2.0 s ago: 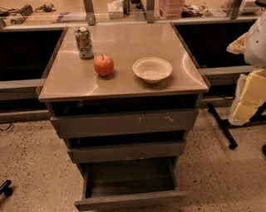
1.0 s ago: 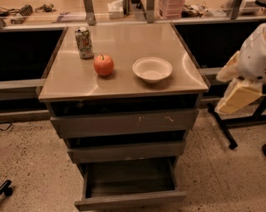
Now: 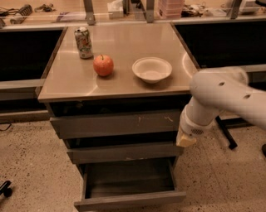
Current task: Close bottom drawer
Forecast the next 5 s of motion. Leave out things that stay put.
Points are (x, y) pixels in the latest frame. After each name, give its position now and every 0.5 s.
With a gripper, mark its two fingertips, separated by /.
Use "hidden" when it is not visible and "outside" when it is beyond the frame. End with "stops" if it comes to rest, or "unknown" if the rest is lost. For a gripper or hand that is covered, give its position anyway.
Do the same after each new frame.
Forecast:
robot gripper with yellow fingers: (177, 141)/(177, 145) (178, 148)/(179, 152) (179, 169)/(180, 172) (180, 176)/(180, 179) (179, 178)/(180, 181) (177, 180)/(178, 183) (173, 185)/(174, 188) (173, 187)/(174, 190) (172, 189)/(173, 192) (171, 189)/(172, 195) (169, 190)/(171, 198)

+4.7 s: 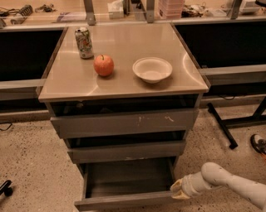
robot gripper with yellow fingers: (170, 189)/(172, 197) (169, 190)/(171, 199) (166, 189)/(169, 202) (164, 188)/(167, 203) (164, 191)/(165, 199) (164, 191)/(165, 199) (164, 191)/(165, 199) (163, 190)/(164, 198) (163, 188)/(164, 196) (162, 186)/(163, 194) (162, 184)/(163, 193)

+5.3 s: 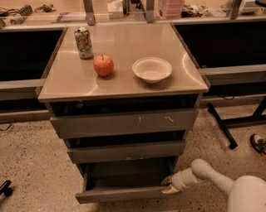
gray wooden drawer: (129, 179) (129, 178) (129, 175) (128, 170) stops
robot gripper with yellow fingers: (161, 183)/(162, 192) (161, 182)/(161, 190) (159, 178)/(160, 186) (158, 172)/(159, 179) (157, 167)/(159, 174) (157, 167)/(158, 175) (158, 168)/(159, 176) (161, 163)/(161, 183) (165, 157)/(162, 191) (165, 157)/(161, 191) (164, 157)/(160, 190)

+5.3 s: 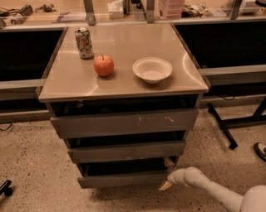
gray wooden drawer: (128, 169) (128, 169) (128, 169) (128, 168) (128, 165) stops
robot gripper with yellow fingers: (164, 157)/(159, 190) (163, 157)/(157, 188) (161, 157)/(155, 185) (159, 158)/(154, 180) (159, 158)/(153, 177) (160, 158)/(153, 175) (160, 157)/(152, 172) (161, 157)/(152, 173) (162, 157)/(152, 175) (163, 157)/(154, 178) (166, 158)/(161, 185)

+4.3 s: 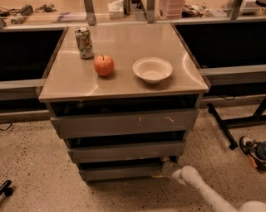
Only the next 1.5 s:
robot gripper with yellow fingers: (162, 157)/(152, 176) (165, 158)/(158, 183) (167, 159)/(165, 189) (169, 159)/(170, 193)

